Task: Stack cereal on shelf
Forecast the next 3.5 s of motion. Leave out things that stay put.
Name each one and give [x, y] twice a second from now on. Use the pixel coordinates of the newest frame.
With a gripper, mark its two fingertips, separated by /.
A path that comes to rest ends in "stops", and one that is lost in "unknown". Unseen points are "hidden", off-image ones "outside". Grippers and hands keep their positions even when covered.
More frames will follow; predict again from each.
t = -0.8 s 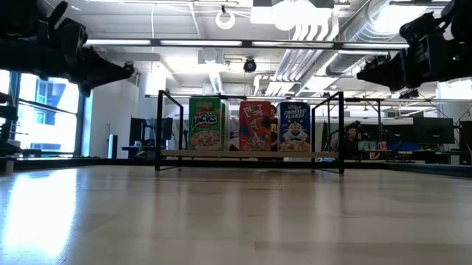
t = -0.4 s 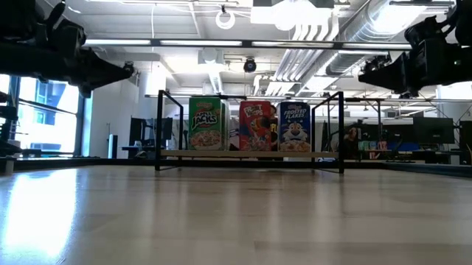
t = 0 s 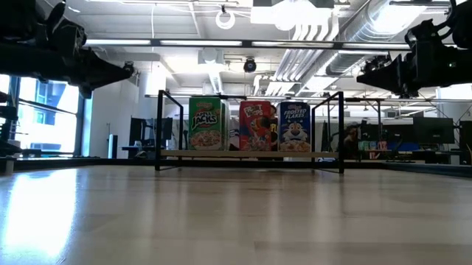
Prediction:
robot's left gripper: [130, 75]/[130, 75] [132, 89]/[132, 89] [133, 98]/[133, 98] stops

